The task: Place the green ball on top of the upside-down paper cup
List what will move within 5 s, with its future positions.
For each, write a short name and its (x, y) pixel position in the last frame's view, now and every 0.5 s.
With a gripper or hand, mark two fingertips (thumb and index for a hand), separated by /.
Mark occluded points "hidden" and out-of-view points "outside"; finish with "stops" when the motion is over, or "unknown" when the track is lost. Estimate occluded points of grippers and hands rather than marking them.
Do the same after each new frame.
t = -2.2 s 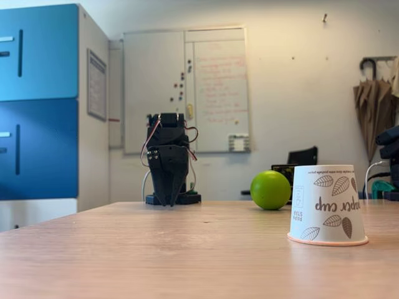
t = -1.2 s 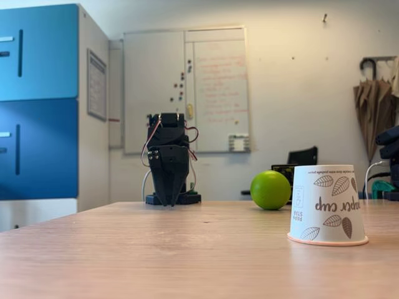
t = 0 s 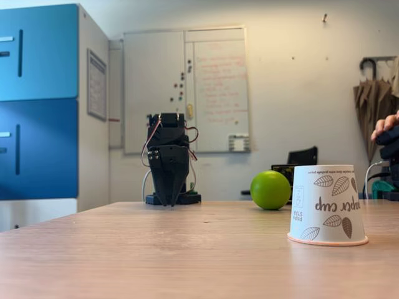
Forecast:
human hand: (394, 129)/(385, 130) (397, 127)/(392, 124) (398, 126)/(396, 121) outside outside outside outside outside outside outside outside
gripper: (170, 204)/(170, 204) (169, 204)/(168, 204) (170, 163)/(162, 162) (197, 119)/(185, 99) (213, 126)/(217, 107) (235, 144)/(261, 138) (236, 165)/(263, 172) (245, 169)/(271, 175) (257, 177)/(284, 183) (260, 185)/(284, 192) (258, 193)/(276, 199)

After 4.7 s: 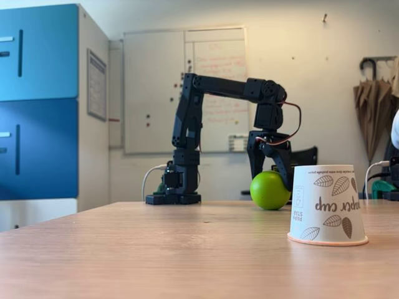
green ball: (271, 190) (271, 186) (279, 166) (288, 121) (297, 78) (304, 95) (312, 125) (311, 131) (309, 131) (317, 132) (325, 132)
gripper: (259, 190)/(281, 197) (258, 194)/(274, 199) (265, 177)/(282, 176) (279, 137)/(297, 121) (288, 98)/(306, 62) (303, 118)/(321, 76) (303, 156)/(321, 120) (300, 159)/(319, 122) (308, 158)/(330, 115) (311, 147)/(334, 100) (299, 73)/(312, 14)

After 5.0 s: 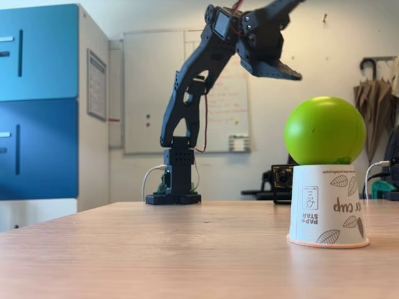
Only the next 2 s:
human hand: outside (398, 82)/(395, 77) (398, 112)/(393, 110) (397, 126)/(392, 128) (397, 135)/(391, 138)
gripper: (299, 73)/(312, 14) (206, 57)/(193, 30) (171, 132)/(171, 132) (171, 196)/(171, 196) (170, 205)/(170, 205)

